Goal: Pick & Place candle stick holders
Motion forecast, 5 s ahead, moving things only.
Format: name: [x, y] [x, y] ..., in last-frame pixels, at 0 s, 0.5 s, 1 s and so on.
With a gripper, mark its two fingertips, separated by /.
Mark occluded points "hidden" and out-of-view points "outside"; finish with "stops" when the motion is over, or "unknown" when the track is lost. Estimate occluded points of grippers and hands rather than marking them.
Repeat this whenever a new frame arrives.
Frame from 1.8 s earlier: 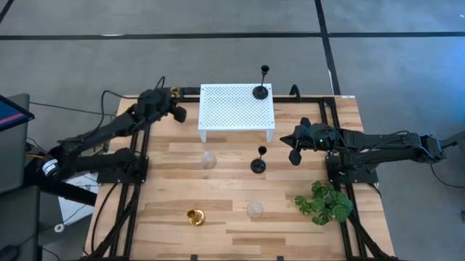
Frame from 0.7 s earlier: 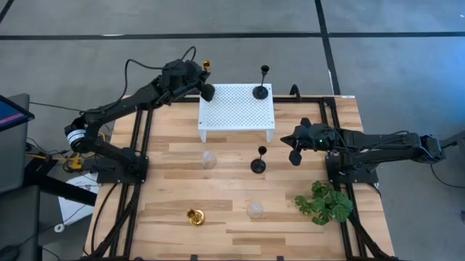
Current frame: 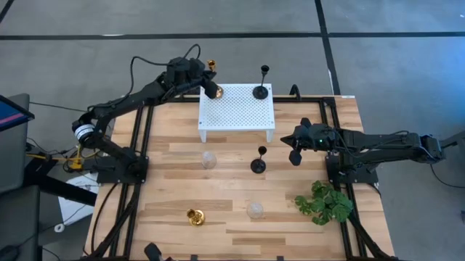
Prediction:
robot's left gripper: [214, 73]/[215, 73] [214, 72]/[215, 72] [214, 73]/[215, 73] [213, 72]/[215, 74] [210, 70]/[215, 74] [209, 69]/[218, 76] [208, 67]/[216, 76] [196, 81]/[202, 91] [193, 98]/[195, 105] [186, 108]/[186, 108] [182, 119]/[182, 119]

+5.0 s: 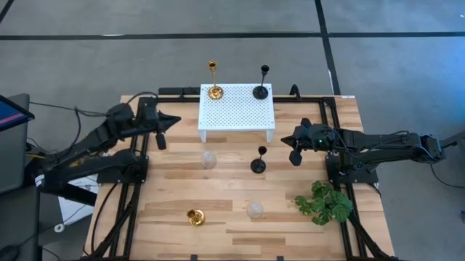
robot's left gripper: [182, 119]/[182, 119] [188, 128]/[188, 128] [190, 129]/[190, 129] [193, 131]/[193, 132] [193, 131]/[193, 132] [193, 131]/[193, 132] [193, 131]/[193, 131] [194, 133]/[194, 133] [192, 141]/[192, 141] stops
robot's right gripper: [281, 140]/[281, 140] [281, 140]/[281, 140] [281, 140]/[281, 140] [281, 140]/[281, 140] [281, 140]/[281, 140] [281, 139]/[281, 139] [281, 139]/[281, 139] [279, 138]/[279, 138] [278, 145]/[278, 145] [277, 154]/[277, 154] [271, 157]/[271, 157]

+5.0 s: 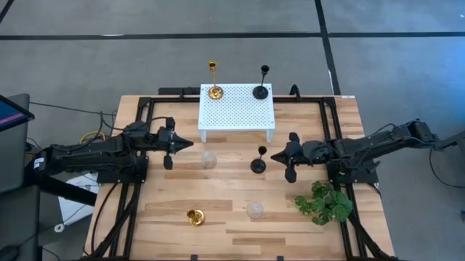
robot's left gripper: [193, 143]/[193, 143] [193, 143]/[193, 143] [197, 147]/[197, 147] [194, 157]/[194, 157] [194, 158]/[194, 158] [194, 159]/[194, 159] [195, 156]/[194, 163] [200, 152]/[199, 164] [207, 150]/[207, 162] [212, 151]/[212, 162] [213, 152]/[213, 163]

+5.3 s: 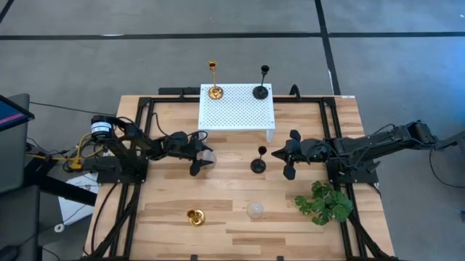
clear glass candlestick holder: [209, 159] [209, 159] [210, 159] [210, 158] [210, 157] [210, 158] [210, 159] [207, 159] [202, 161] [202, 161] [209, 149]
robot's left gripper: [213, 152]/[214, 163] [214, 152]/[214, 161] [214, 153]/[214, 160] [215, 153]/[215, 159] [214, 153]/[215, 159] [214, 153]/[215, 159] [215, 155]/[215, 161] [213, 155]/[213, 160] [209, 157]/[210, 162] [210, 158]/[210, 164] [217, 146]/[218, 153]

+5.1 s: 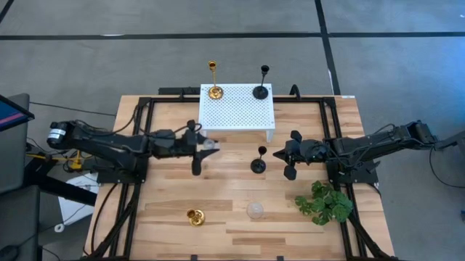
clear glass candlestick holder: [210, 146] [225, 123] [234, 103] [238, 104] stops
robot's left gripper: [218, 142]/[219, 149] [230, 115]/[232, 121] [238, 96]/[241, 102] [242, 97]/[246, 102] [242, 97]/[246, 103] [242, 97]/[246, 104] [241, 100]/[245, 106] [240, 99]/[245, 107] [237, 92]/[244, 102] [232, 99]/[236, 110] [223, 122]/[223, 124]

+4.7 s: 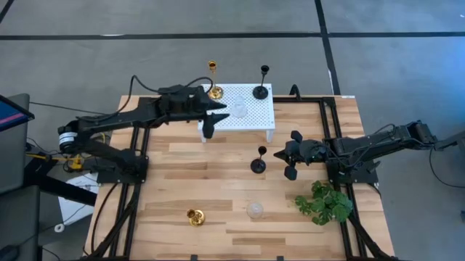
robot's left gripper: [226, 107]/[228, 116] [219, 132]/[219, 132] [204, 142]/[204, 142] [196, 151]/[195, 151] [195, 154]/[195, 154] [215, 142]/[215, 142] [238, 127]/[238, 127] [240, 120]/[240, 120] [239, 117]/[239, 117] [244, 121]/[244, 121] [239, 113]/[239, 113]

